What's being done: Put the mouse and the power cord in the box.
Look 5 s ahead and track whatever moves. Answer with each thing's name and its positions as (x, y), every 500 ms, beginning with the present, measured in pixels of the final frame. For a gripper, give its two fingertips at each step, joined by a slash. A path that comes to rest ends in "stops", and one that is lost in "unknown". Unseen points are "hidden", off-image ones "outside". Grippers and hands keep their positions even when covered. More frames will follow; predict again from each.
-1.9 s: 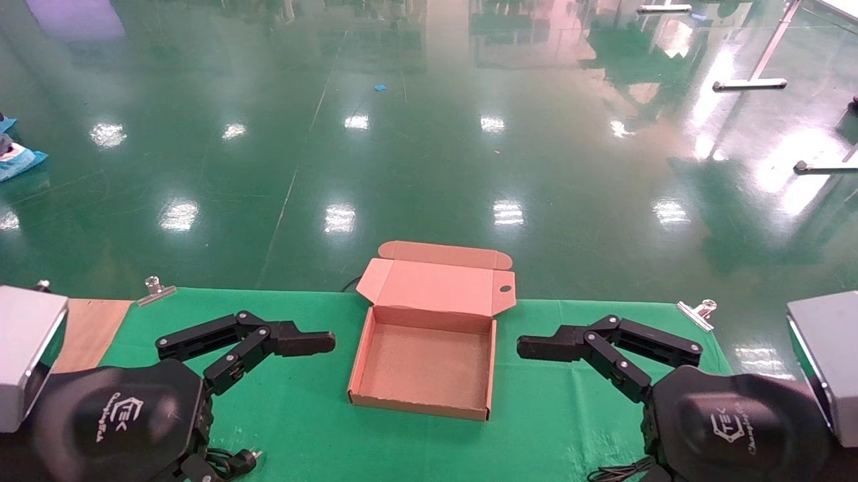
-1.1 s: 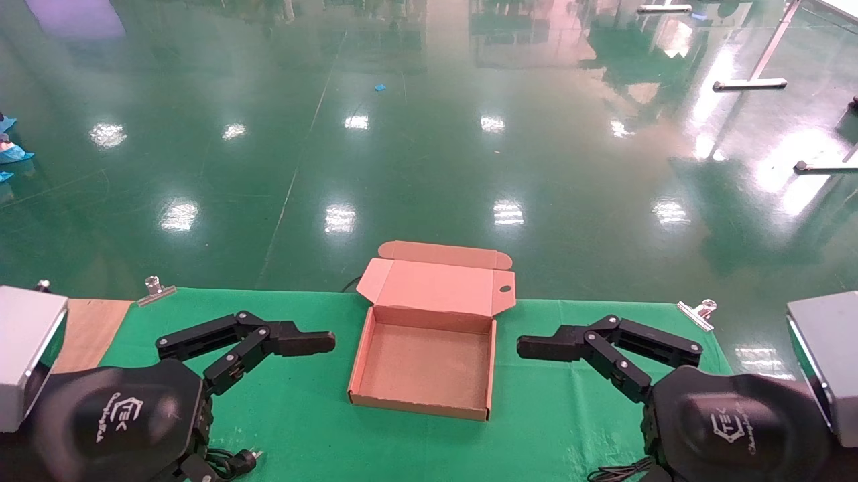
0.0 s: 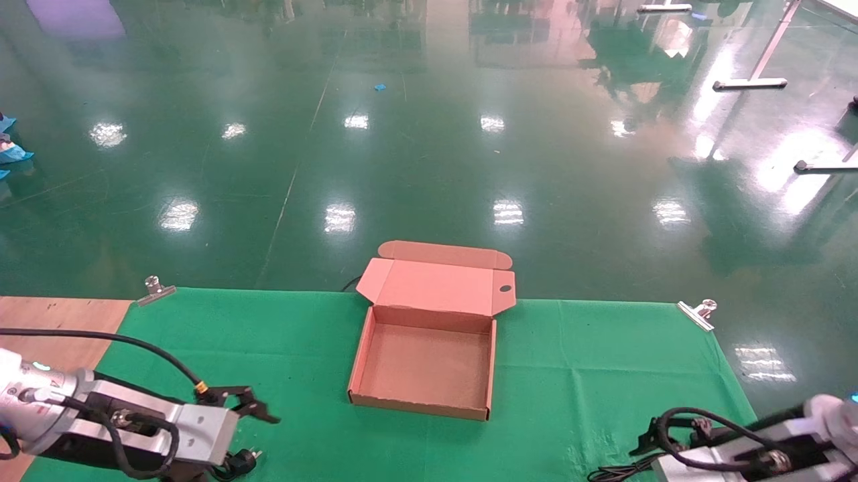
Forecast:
bundled black power cord: (204, 457) (204, 457) (204, 457) (204, 457) (204, 457) (203, 456) (201, 454) (201, 440) (230, 385) (302, 272) (353, 209)
black wired mouse: (646, 477) (646, 477) (646, 477) (646, 477) (646, 477) (647, 477) (648, 477) (664, 449) (639, 387) (549, 285) (493, 229)
robot's left gripper: outside/(279, 428) outside/(233, 429) (194, 478)/(219, 422) (190, 469)/(215, 415) (175, 469)/(198, 421) (175, 463)/(187, 436) (179, 457)/(184, 446) (183, 451)/(187, 443) (197, 368)/(200, 361) (277, 239)/(279, 233) (330, 205)/(332, 199)
robot's right gripper: outside/(634, 474) outside/(651, 456) outside/(630, 446) outside/(625, 429) outside/(624, 438) outside/(630, 477) outside/(635, 479) (626, 461)/(625, 458) (606, 372)/(605, 369) (540, 251)/(539, 248) (493, 214)/(492, 211)

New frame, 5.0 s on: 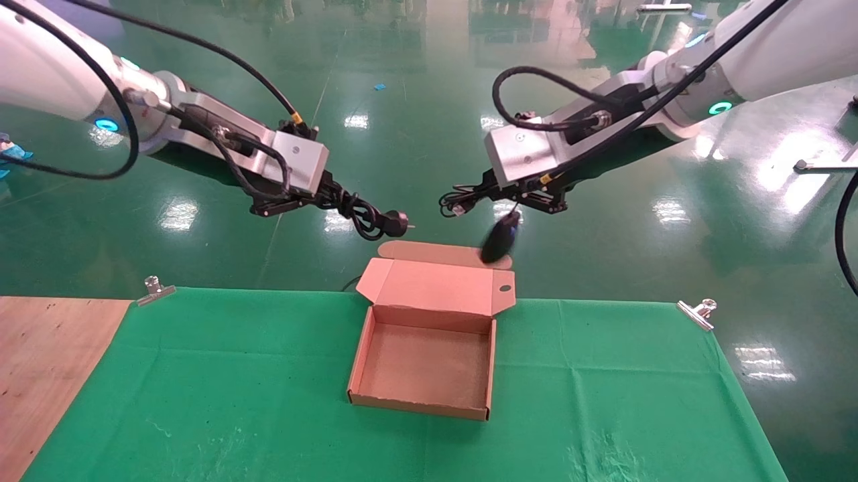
bundled black power cord: (353, 209) (397, 218) (423, 250) (422, 316) (419, 347) (416, 354) stops
black wired mouse: (493, 229) (512, 259) (522, 287) (520, 313) (520, 327) (509, 323) (494, 318) (462, 322) (446, 329) (442, 345) (442, 357)
robot's left gripper: (330, 205)/(332, 199) (384, 209)/(385, 203) (410, 256)/(411, 251) (407, 320)/(408, 316) (403, 341)/(405, 336) (403, 344)/(405, 335) (384, 336)/(384, 310) (315, 331)/(307, 288) (276, 338)/(262, 289) (276, 345)/(260, 296) (276, 344)/(259, 295)
robot's right gripper: (493, 214)/(492, 211) (496, 228)/(494, 225) (501, 267)/(500, 264) (502, 292)/(501, 289) (506, 301)/(505, 298) (500, 304)/(499, 301) (480, 300)/(479, 297) (443, 296)/(442, 293) (426, 306)/(425, 303) (413, 355)/(413, 353) (412, 378)/(411, 375)

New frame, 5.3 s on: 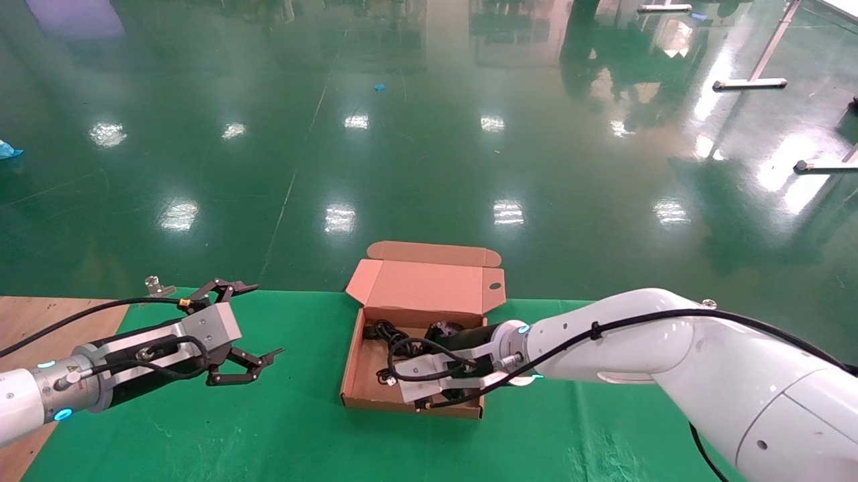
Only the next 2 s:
robot's left gripper: (276, 344)/(259, 295) (278, 344)/(261, 295) (303, 342)/(282, 290) (330, 345)/(307, 286) (343, 367)/(324, 294)
robot's right gripper: (413, 379)/(412, 376) (414, 384)/(411, 372) (402, 417)/(401, 380) (401, 430)/(412, 369) (434, 432)/(449, 355)

